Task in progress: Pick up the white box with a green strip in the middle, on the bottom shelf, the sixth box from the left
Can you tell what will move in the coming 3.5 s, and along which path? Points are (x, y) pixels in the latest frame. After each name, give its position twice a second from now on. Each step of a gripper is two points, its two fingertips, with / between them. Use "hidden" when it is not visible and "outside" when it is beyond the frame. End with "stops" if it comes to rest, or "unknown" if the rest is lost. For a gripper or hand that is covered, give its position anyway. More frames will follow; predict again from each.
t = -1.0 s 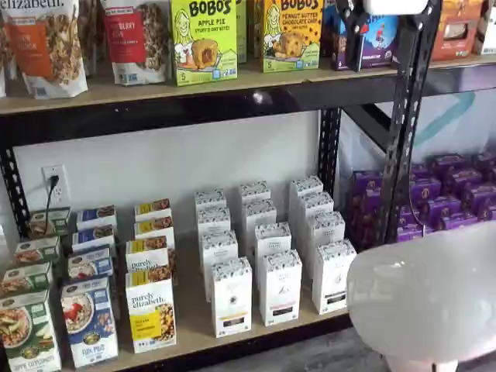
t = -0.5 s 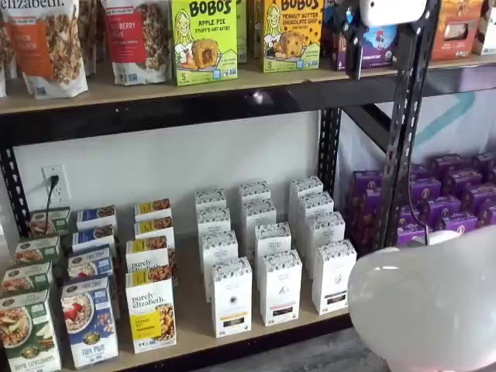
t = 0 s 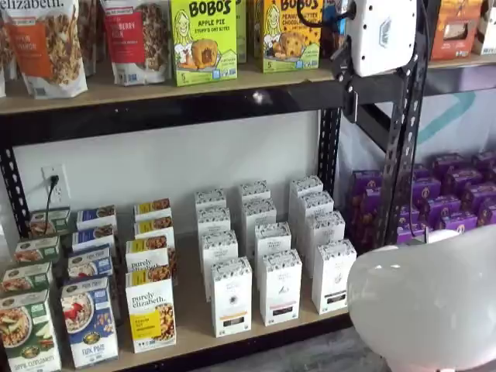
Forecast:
robot gripper: (354, 122)/(404, 116) (340, 155)/(389, 148) (329, 189)/(376, 182) (325, 226)/(366, 218) (321, 258)/(358, 250) (319, 281)/(353, 273) (317, 288)/(351, 280) (319, 282)/(351, 275)

